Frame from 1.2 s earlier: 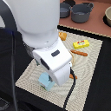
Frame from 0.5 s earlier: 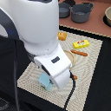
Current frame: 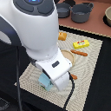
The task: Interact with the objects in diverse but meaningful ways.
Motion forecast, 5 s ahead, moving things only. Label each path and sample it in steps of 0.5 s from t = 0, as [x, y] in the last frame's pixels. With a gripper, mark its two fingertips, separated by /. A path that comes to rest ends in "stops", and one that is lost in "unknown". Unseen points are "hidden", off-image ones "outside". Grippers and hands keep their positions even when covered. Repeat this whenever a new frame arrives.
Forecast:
light blue milk carton: [46, 82] [46, 82] [46, 82] [46, 82] hidden [46, 75] [44, 70] [42, 62] [40, 54] [40, 50] [41, 48]
gripper: [52, 79]/[41, 66] [51, 82]/[40, 68] [49, 84]/[38, 71] [47, 85]/[38, 72] [46, 83]/[39, 74] [48, 79]/[41, 71] [48, 68]/[40, 60] [46, 60]/[37, 52] [44, 54]/[35, 47] [43, 51]/[35, 44] [43, 48]/[35, 43]

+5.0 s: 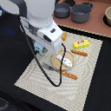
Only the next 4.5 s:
light blue milk carton: [41, 48] [41, 47] [42, 47] [42, 47] [42, 45] [41, 46] [40, 49] [42, 51] [43, 52] [43, 53]
gripper: [43, 48]/[35, 43] [43, 48]/[37, 41] [42, 48]/[40, 40] [39, 46]/[40, 38] [39, 45]/[39, 37] [40, 45]/[41, 38] [40, 47]/[41, 40] [39, 50]/[41, 42] [40, 51]/[42, 44] [38, 53]/[44, 42]

